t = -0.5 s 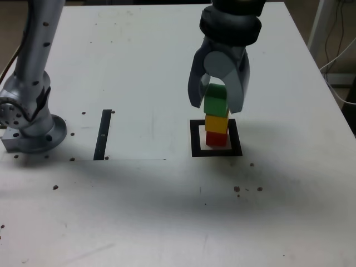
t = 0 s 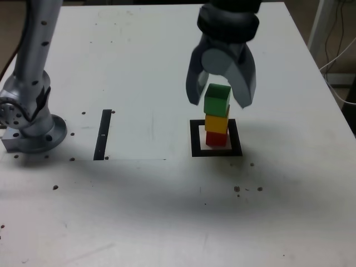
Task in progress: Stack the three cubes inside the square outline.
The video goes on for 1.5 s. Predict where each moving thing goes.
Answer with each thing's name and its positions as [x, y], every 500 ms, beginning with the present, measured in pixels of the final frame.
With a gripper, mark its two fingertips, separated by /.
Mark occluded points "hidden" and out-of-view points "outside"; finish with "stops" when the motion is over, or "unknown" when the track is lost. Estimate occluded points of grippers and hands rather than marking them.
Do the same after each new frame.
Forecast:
gripper: [254, 115]/[201, 97] [233, 90]/[178, 75] [177, 84]/[125, 71] [146, 114]/[96, 104]

